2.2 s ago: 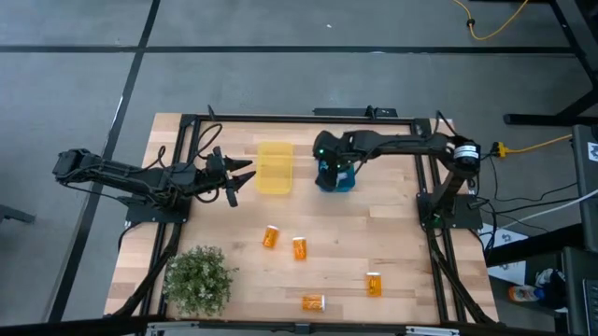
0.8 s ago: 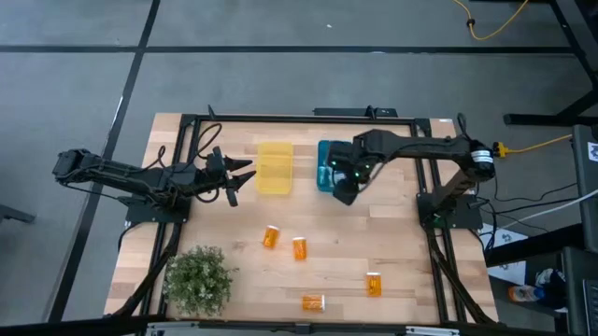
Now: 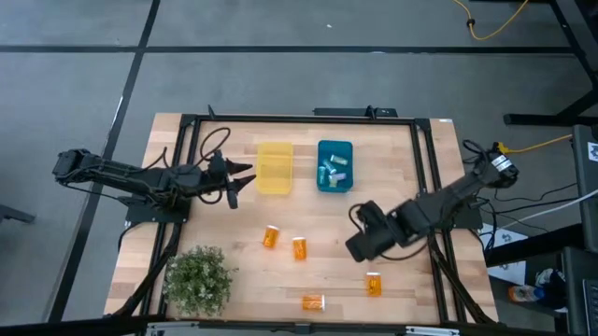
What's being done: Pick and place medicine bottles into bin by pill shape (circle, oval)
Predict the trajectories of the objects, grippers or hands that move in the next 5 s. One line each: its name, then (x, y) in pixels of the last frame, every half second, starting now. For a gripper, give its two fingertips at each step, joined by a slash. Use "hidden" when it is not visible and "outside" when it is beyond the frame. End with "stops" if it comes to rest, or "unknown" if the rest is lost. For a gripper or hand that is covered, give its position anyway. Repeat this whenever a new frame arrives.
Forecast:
orange pill bottle with white cap: (374, 284) (374, 284) hidden hidden hidden (310, 224) (275, 184) hidden hidden (271, 166) (271, 166)
robot's left gripper: (252, 167)/(255, 176) (251, 168)/(255, 176) (251, 167)/(255, 176) (251, 167)/(255, 176) (251, 167)/(255, 176) (251, 167)/(255, 176) (250, 169)/(254, 177) (248, 170)/(252, 178) (248, 170)/(252, 178) (259, 186)/(261, 196) (263, 211)/(267, 219)
robot's right gripper: (358, 242)/(369, 234) (365, 261)/(378, 257) (368, 289)/(382, 289) (369, 285)/(383, 285) (360, 276)/(370, 276) (305, 229)/(314, 225) (271, 186)/(279, 181) (270, 175)/(281, 168) (259, 190)/(268, 182) (295, 197)/(306, 186) (315, 199)/(327, 189)

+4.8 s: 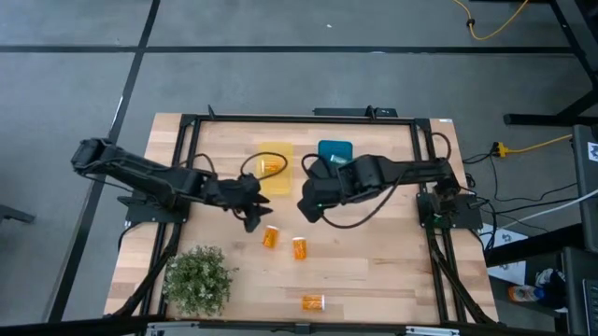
orange pill bottle with white cap: (271, 236) (271, 236) (271, 236) (271, 236) hidden (278, 181) (276, 174) (274, 173) (274, 181) stops
robot's left gripper: (267, 201)/(270, 209) (264, 223)/(268, 231) (264, 225)/(271, 231) (261, 229)/(272, 237) (260, 229)/(270, 236) (274, 217)/(281, 223) (269, 174)/(276, 179) (261, 165)/(271, 173) (253, 184)/(262, 192) (238, 182)/(242, 195) (233, 185)/(232, 199)
robot's right gripper: (313, 196)/(325, 186) (317, 200)/(327, 188) (318, 203)/(327, 189) (318, 201)/(326, 187) (318, 201)/(326, 187) (318, 201)/(326, 187) (316, 198)/(325, 184) (315, 197)/(326, 185) (318, 214)/(328, 202) (315, 231)/(326, 220) (309, 235)/(320, 225)

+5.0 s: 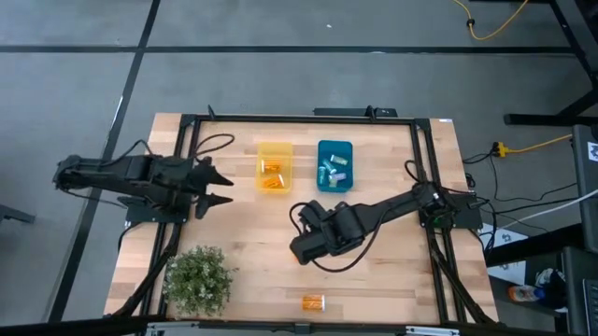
robot's left gripper: (233, 185)/(232, 199) (242, 186)/(241, 201) (242, 183)/(243, 197) (239, 177)/(243, 190) stops
robot's right gripper: (309, 235)/(320, 225) (305, 237)/(317, 227) (301, 238)/(313, 228) (301, 238)/(313, 228) (299, 257)/(312, 249) (307, 317)/(322, 319) (305, 308)/(319, 311) (310, 275)/(324, 278) (308, 239)/(321, 239) (296, 229)/(308, 224) (294, 226)/(307, 221)

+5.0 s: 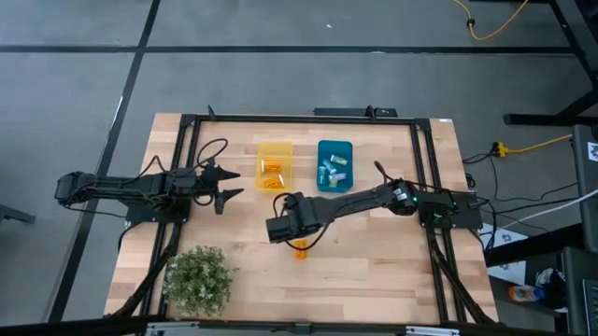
orange pill bottle with white cap: hidden hidden (305, 221) hidden hidden hidden (272, 160) (274, 153) (272, 158) stops
robot's right gripper: (294, 226)/(307, 221) (294, 224)/(304, 214) (299, 226)/(304, 213) (303, 232)/(305, 219) (310, 232)/(312, 220) (299, 216)/(302, 206) (271, 169)/(278, 161) (271, 160)/(280, 150) (277, 183)/(284, 173) (294, 224)/(303, 214) (289, 255)/(302, 247)

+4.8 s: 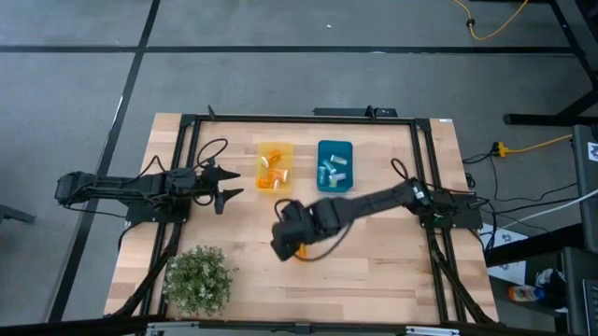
robot's left gripper: (239, 177)/(243, 190) (244, 182)/(244, 197) (243, 200)/(239, 214) (243, 201)/(239, 215) (243, 199)/(240, 213) (242, 200)/(239, 214) (243, 196)/(240, 211) (243, 190)/(242, 204) (241, 182)/(243, 196) stops
robot's right gripper: (291, 241)/(303, 233) (292, 263)/(305, 257) (291, 257)/(304, 253) (292, 254)/(305, 250) (291, 253)/(304, 249) (288, 241)/(299, 239) (281, 230)/(291, 228) (272, 200)/(282, 197) (267, 180)/(277, 177) stops

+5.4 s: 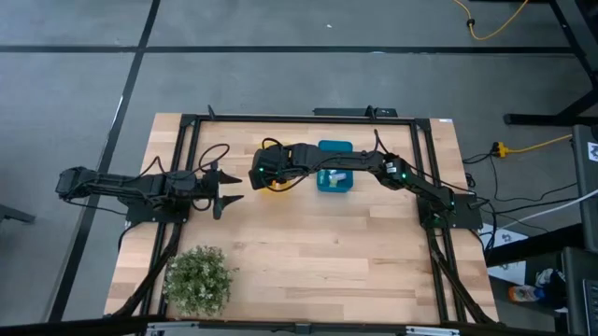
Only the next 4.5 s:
robot's right gripper: (266, 178)/(278, 175) (266, 176)/(279, 173) (264, 175)/(281, 172) (260, 175)/(276, 171) (258, 175)/(267, 171) (256, 173)/(260, 171) (256, 174)/(260, 172) (256, 175)/(260, 172) (261, 175)/(265, 173) (266, 177)/(269, 175)

